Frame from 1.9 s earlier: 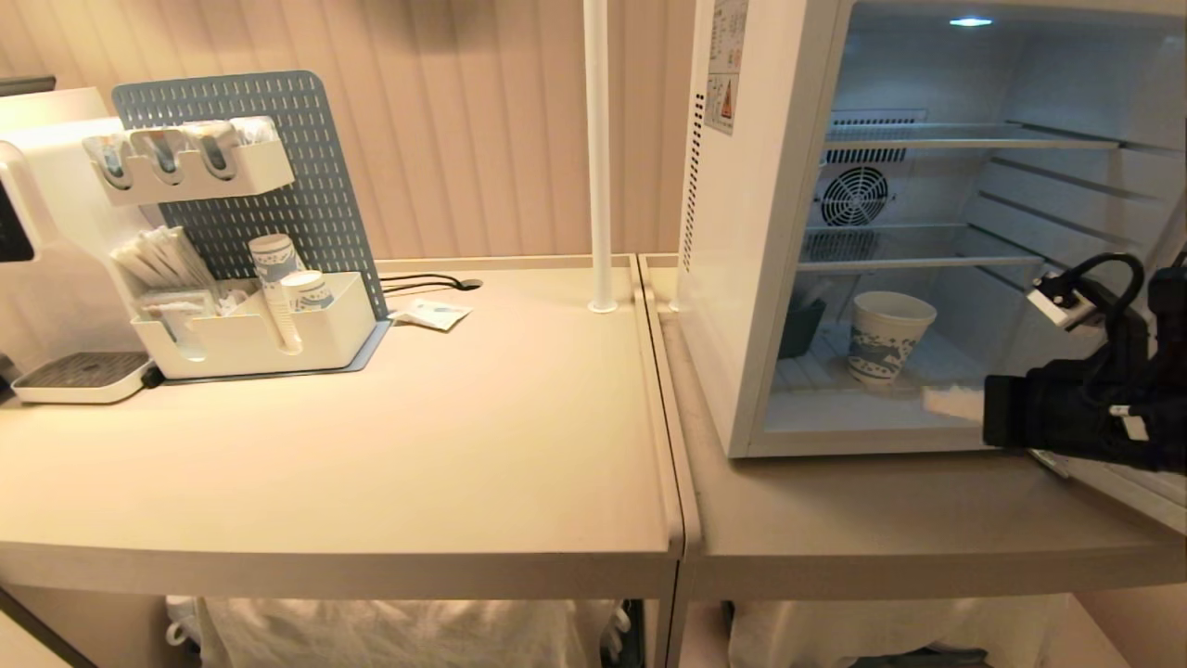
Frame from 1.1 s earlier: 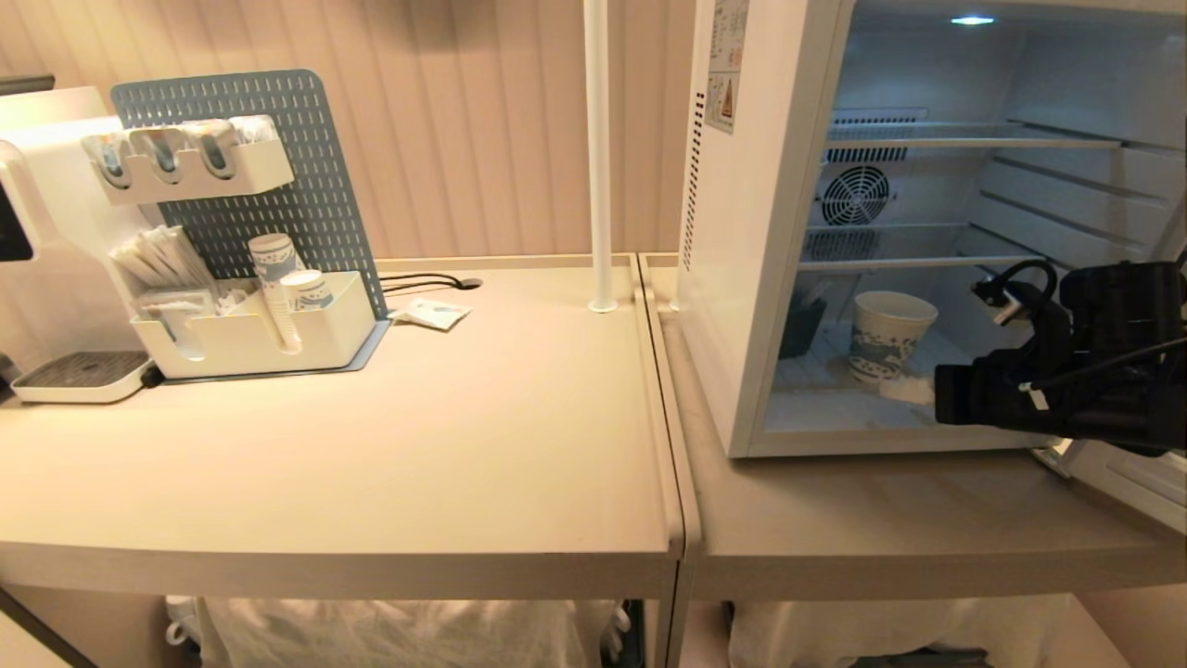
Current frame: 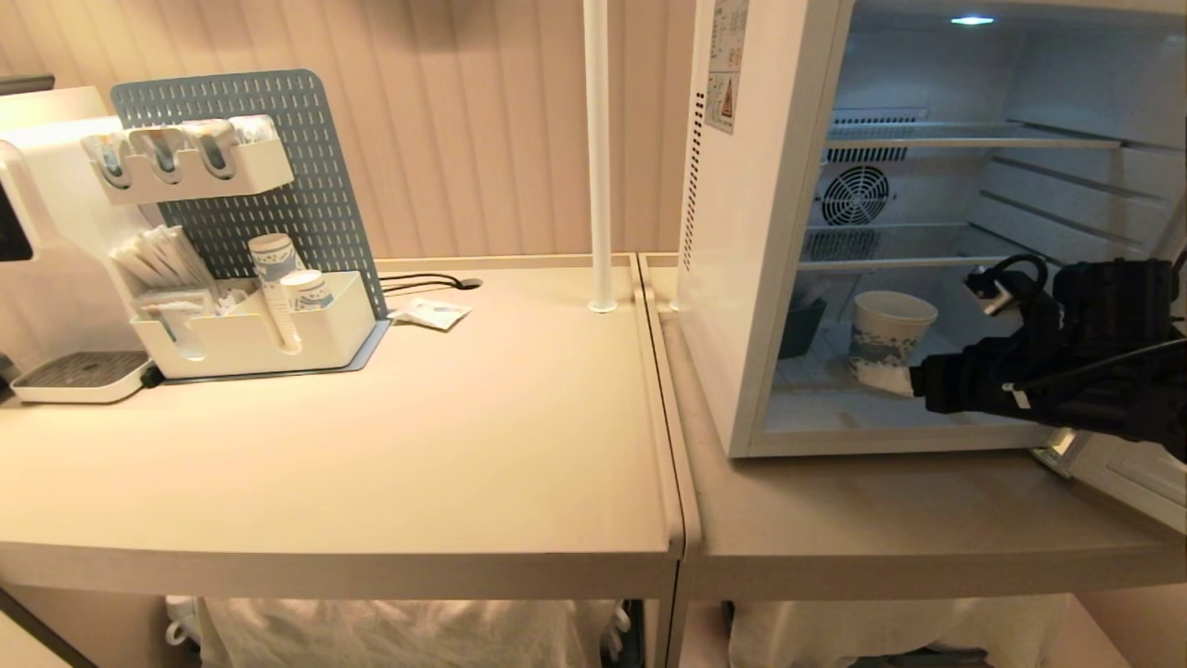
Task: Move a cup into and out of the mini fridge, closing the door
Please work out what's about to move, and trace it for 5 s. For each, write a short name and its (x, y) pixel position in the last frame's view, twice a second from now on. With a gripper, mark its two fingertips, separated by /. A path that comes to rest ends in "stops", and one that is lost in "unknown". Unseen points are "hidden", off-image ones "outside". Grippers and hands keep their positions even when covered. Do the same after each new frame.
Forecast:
white paper cup with blue print: (887, 338) (887, 338) (887, 338) (887, 338) (887, 338) (892, 334) (896, 334) (922, 335) (1036, 383) (1134, 543) hidden
robot's right gripper: (860, 383)/(926, 376) (859, 371)/(931, 360) (848, 365)/(920, 353) (836, 353)/(907, 341) (834, 353)/(905, 341) (849, 350)/(895, 342) (857, 351)/(891, 346) (876, 349)/(912, 343) (962, 389)/(1006, 382) (1117, 583)/(1175, 569) outside

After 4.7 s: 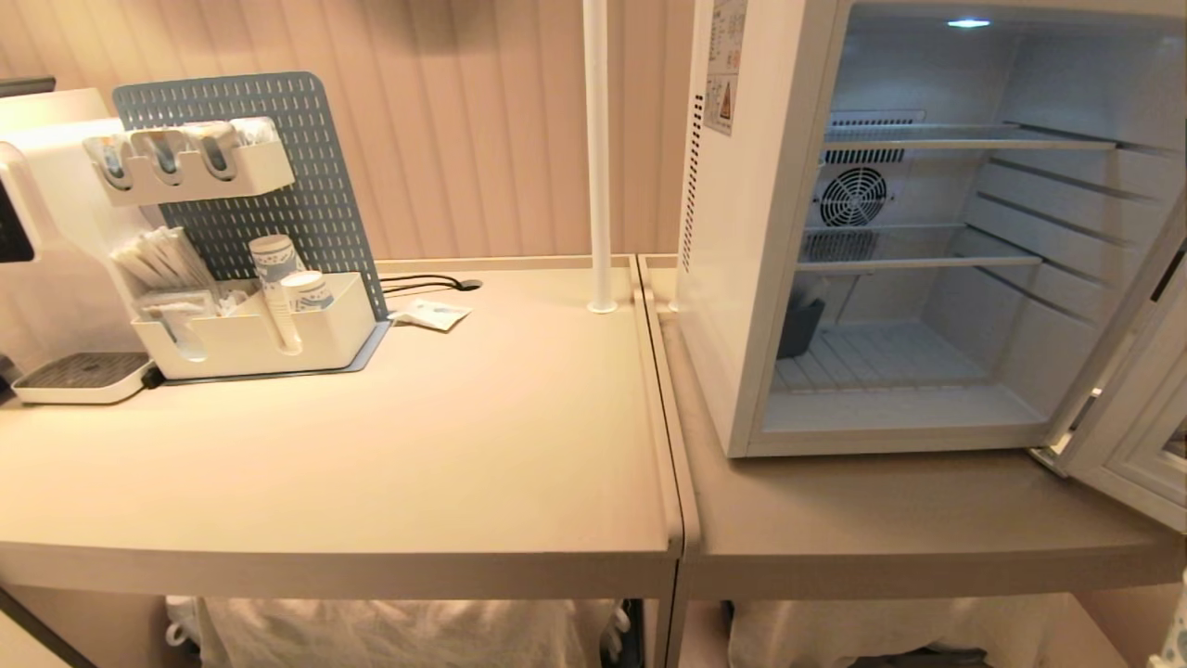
white mini fridge door with glass window: (1141, 408) (1141, 408) (1141, 408) (1141, 408) (1141, 408) (1143, 412) (1158, 431) (1174, 455) hidden hidden hidden

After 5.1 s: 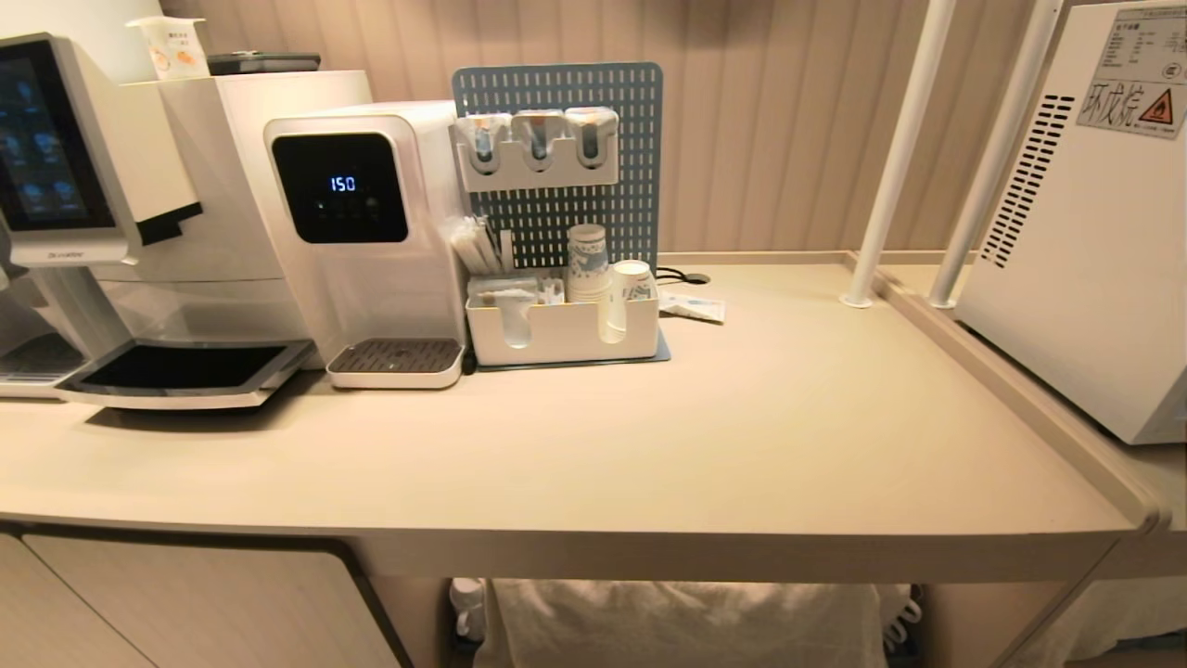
white paper cup with blue print: hidden hidden hidden hidden (1134, 484) (944, 413) (871, 378) (842, 374) stops
robot's right gripper: outside outside outside outside (1064, 489)/(1104, 489) (894, 427)/(934, 432) (820, 377)/(854, 373) (809, 392)/(841, 382) (801, 401)/(851, 386) (827, 403)/(892, 387) (942, 401)/(976, 394)

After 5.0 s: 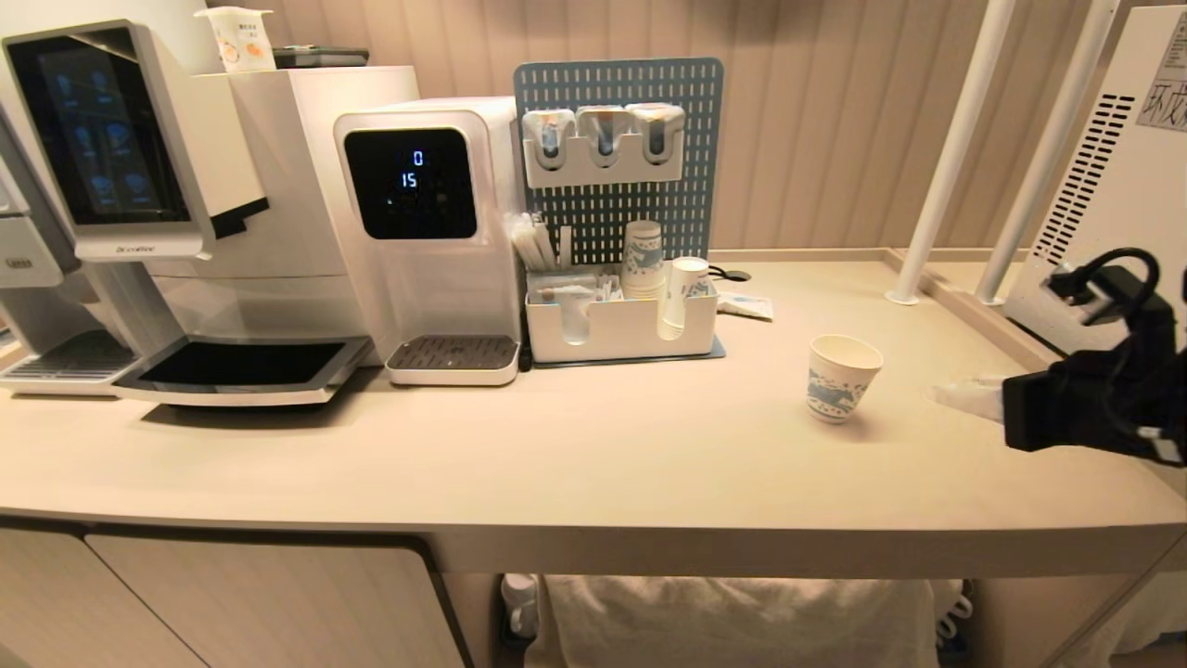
white paper cup with blue print: (840, 379) (840, 379) (840, 379) (839, 377) (839, 375) (817, 353) (794, 324) (778, 319) (729, 320) (664, 321) (598, 323)
robot's right gripper: (942, 401)/(976, 394) (1172, 522)/(1175, 521) outside outside stops

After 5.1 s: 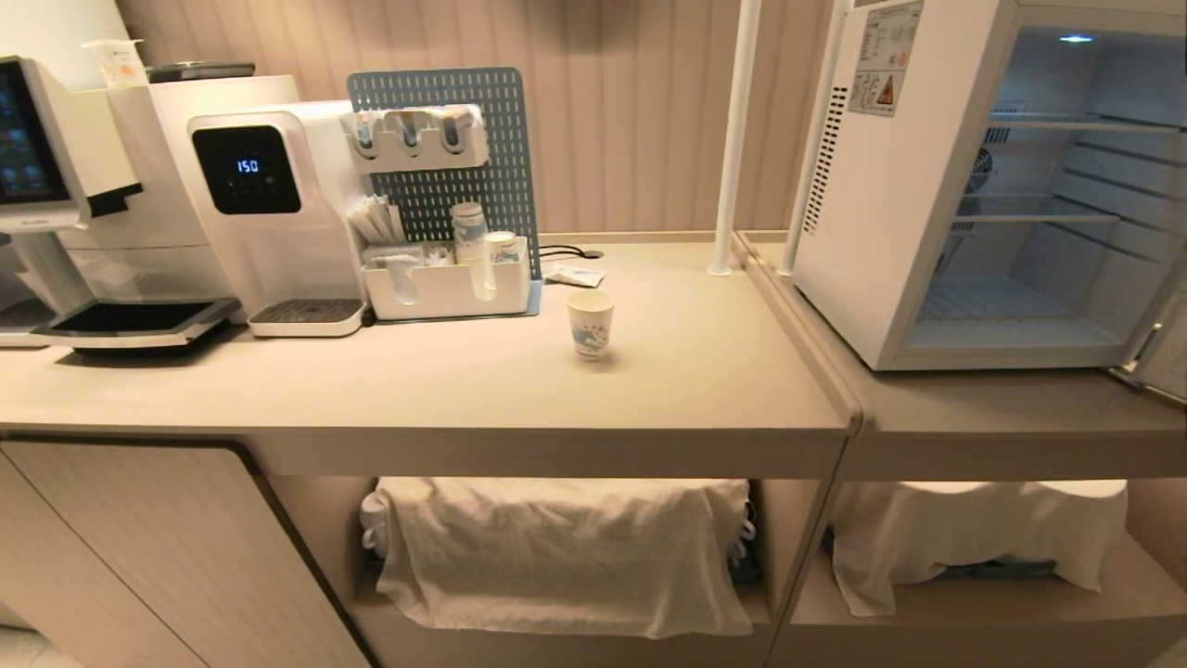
white paper cup with blue print: (590, 323) (527, 325) (461, 328) (407, 329) (354, 330) (331, 325) (342, 315) (364, 294) (369, 288) (346, 286) (301, 287)
white mini fridge door with glass window: (1167, 349) (1142, 309) (1120, 274) (1096, 262) (1073, 255) (1054, 249) (1040, 244) (1015, 226) (1008, 219) (982, 218) (926, 216)

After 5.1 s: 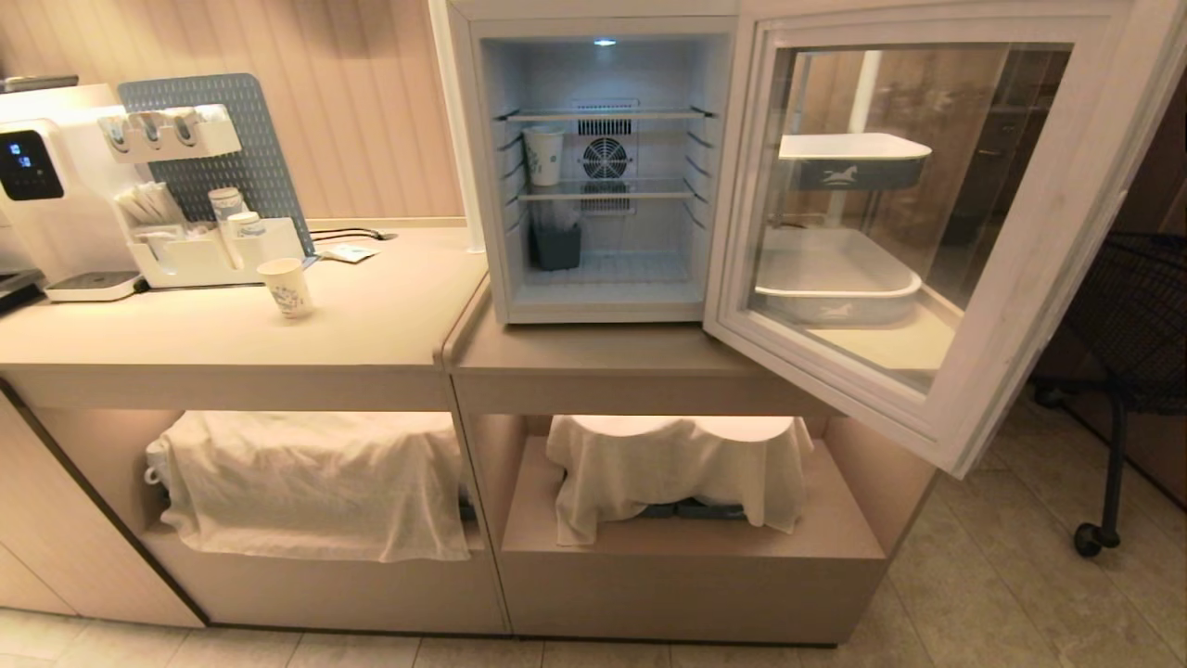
white paper cup with blue print: (287, 288) (237, 288) stops
white mini fridge door with glass window: (909, 215) (837, 215) (818, 215) (818, 215) (818, 215) (818, 215) (818, 215) (818, 215) (809, 216) (764, 220) (623, 232)
robot's right gripper: outside outside outside outside outside (1120, 300)/(1123, 301) (1078, 238)/(1082, 238) (998, 165)/(1001, 165) (955, 142)/(957, 143) (872, 152)/(874, 154) (783, 118)/(784, 121)

